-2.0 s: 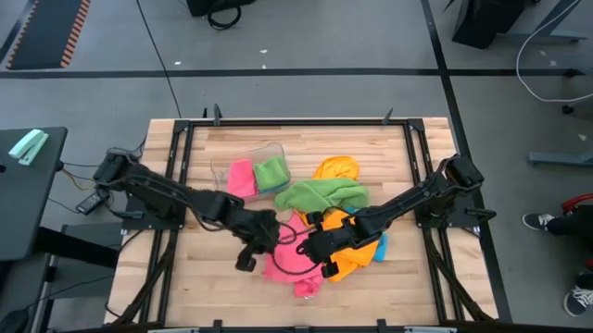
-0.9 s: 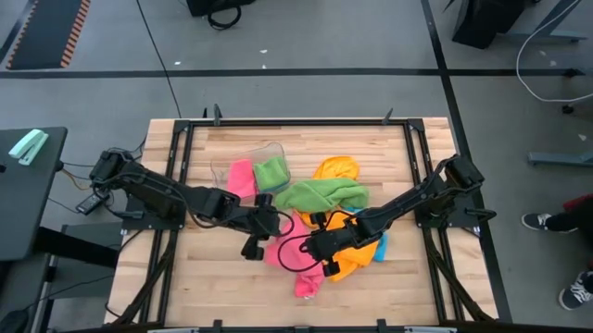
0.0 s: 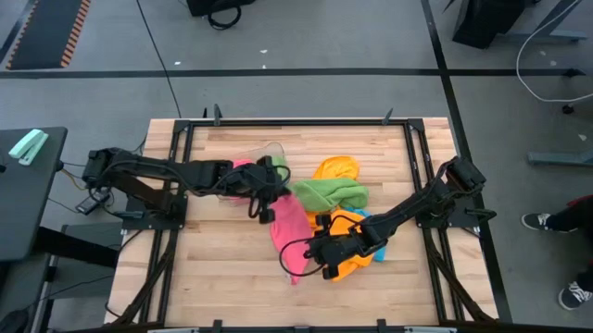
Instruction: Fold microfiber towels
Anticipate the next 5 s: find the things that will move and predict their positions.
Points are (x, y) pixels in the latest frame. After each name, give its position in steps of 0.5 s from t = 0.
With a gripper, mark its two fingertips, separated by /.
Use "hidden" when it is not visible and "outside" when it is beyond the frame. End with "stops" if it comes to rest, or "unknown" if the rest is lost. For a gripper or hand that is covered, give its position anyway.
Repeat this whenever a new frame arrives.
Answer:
pink microfiber towel: (292, 234) (290, 236) (291, 210) (292, 205) (293, 203) (292, 211) (292, 222) (291, 232) stops
robot's left gripper: (291, 193)/(291, 194) (293, 195)/(293, 195) (288, 178)/(288, 179) (288, 171)/(288, 171) (294, 171)/(295, 172) (295, 196)/(295, 198) (285, 202)/(285, 204) (284, 206)/(285, 208) (285, 202)/(285, 203) (285, 203)/(285, 203) (286, 207)/(286, 208)
robot's right gripper: (307, 250)/(306, 243) (298, 242)/(297, 235) (297, 228)/(297, 220) (300, 216)/(300, 207) (294, 212)/(294, 204) (281, 195)/(281, 187) (302, 218)/(300, 211) (304, 227)/(304, 218) (292, 226)/(295, 212) (289, 221)/(293, 208) (286, 215)/(289, 202)

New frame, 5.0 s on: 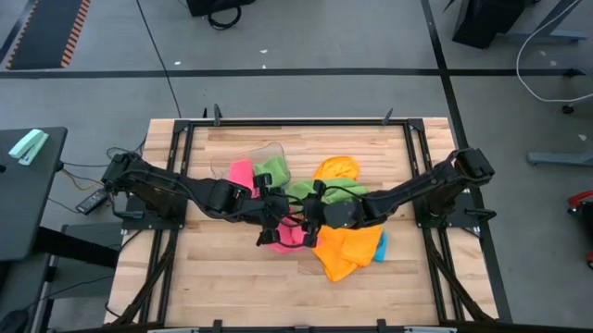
robot's left gripper: (286, 207)/(286, 208) (284, 209)/(284, 210) (284, 212)/(284, 213) (285, 212)/(285, 213) (274, 231)/(274, 235) (272, 233)/(269, 242) (274, 233)/(270, 239) (273, 233)/(273, 233) (290, 230)/(290, 231) (294, 233)/(294, 233) (298, 232)/(298, 232)
robot's right gripper: (286, 215)/(289, 202) (286, 211)/(287, 206) (287, 209)/(287, 207) (288, 214)/(289, 209) (299, 233)/(299, 222) (298, 234)/(298, 221) (298, 234)/(298, 222) (299, 240)/(299, 228) (300, 240)/(299, 228) (300, 235)/(300, 224) (302, 233)/(302, 224)

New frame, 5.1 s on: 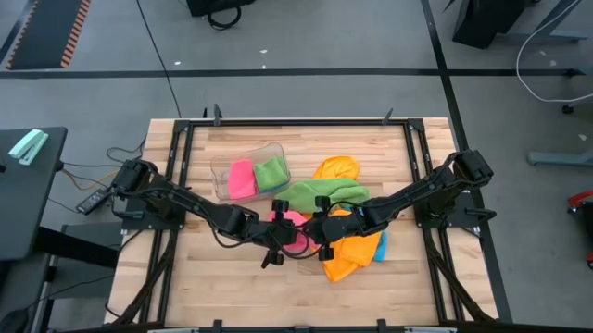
pink microfiber towel: (294, 232) (294, 232) (294, 231) (294, 230) (293, 230) (292, 230) (292, 230) (291, 230) (287, 235) (282, 239) (282, 242)
robot's left gripper: (298, 231)/(298, 232) (299, 230)/(299, 231) (293, 227)/(293, 232) (273, 226)/(273, 236) (272, 238)/(268, 247) (271, 235)/(267, 240) (270, 234)/(265, 238) (272, 236)/(268, 239) (270, 236)/(269, 237) (262, 235)/(262, 236) (249, 230)/(248, 231)
robot's right gripper: (302, 233)/(302, 225) (302, 227)/(302, 227) (302, 225)/(302, 225) (303, 225)/(303, 225) (304, 225)/(304, 225) (303, 225)/(303, 225) (303, 225)/(303, 225) (303, 225)/(303, 225) (303, 225)/(303, 225) (303, 226)/(303, 226) (306, 221)/(306, 221)

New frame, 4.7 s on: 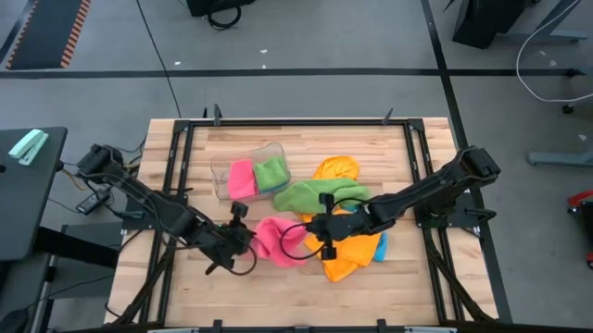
robot's left gripper: (256, 233)/(256, 235) (248, 229)/(247, 232) (250, 235)/(250, 238) (259, 231)/(262, 240) (259, 232)/(262, 238) (261, 235)/(261, 236) (262, 256)/(262, 256) (259, 235)/(259, 236) (251, 205)/(251, 205) (235, 202)/(235, 202) (243, 265)/(243, 265)
robot's right gripper: (304, 227)/(304, 226) (307, 222)/(307, 222) (306, 229)/(306, 229) (303, 234)/(303, 234) (303, 236)/(303, 235) (303, 235)/(303, 235) (306, 246)/(306, 246) (306, 239)/(306, 239) (310, 210)/(310, 210) (301, 184)/(301, 184) (314, 244)/(314, 244)

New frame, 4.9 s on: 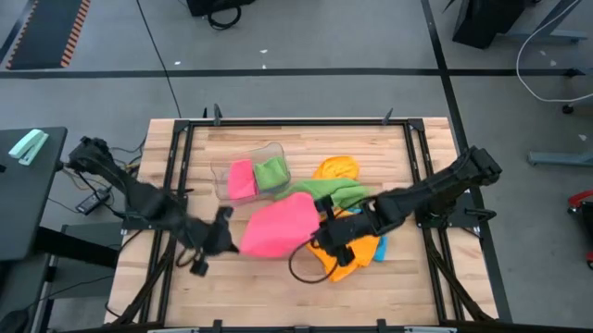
pink microfiber towel: (283, 228) (288, 239) (292, 247) (293, 248) (293, 249) (292, 250) (291, 248) (291, 245) (291, 242) stops
robot's left gripper: (240, 254)/(240, 254) (259, 284)/(258, 285) (269, 292)/(269, 292) (278, 289)/(278, 289) (278, 291)/(277, 292) (273, 288)/(273, 289) (268, 283)/(268, 284) (259, 251)/(259, 252) (260, 245)/(260, 246) (257, 241)/(257, 242) (256, 242)/(256, 243)
robot's right gripper: (312, 235)/(312, 235) (325, 262)/(325, 261) (335, 277)/(334, 275) (341, 276)/(340, 275) (335, 273)/(334, 272) (326, 263)/(325, 262) (323, 259)/(323, 258) (316, 230)/(316, 228) (319, 225)/(319, 224) (314, 213)/(313, 211) (314, 216)/(314, 213)

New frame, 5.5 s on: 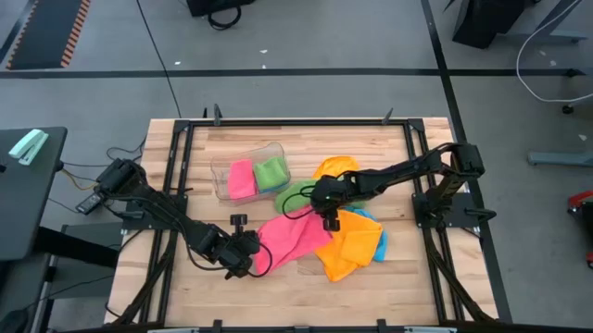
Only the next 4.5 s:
robot's left gripper: (255, 242)/(255, 243) (255, 242)/(255, 243) (253, 240)/(253, 245) (247, 240)/(247, 245) (248, 238)/(249, 249) (254, 242)/(254, 248) (252, 243)/(252, 244) (246, 247)/(246, 247) (237, 240)/(237, 241) (238, 234)/(238, 235)
robot's right gripper: (316, 214)/(316, 206) (310, 220)/(308, 210) (309, 237)/(307, 227) (311, 250)/(308, 240) (311, 250)/(309, 240) (311, 250)/(309, 241) (313, 247)/(311, 239) stops

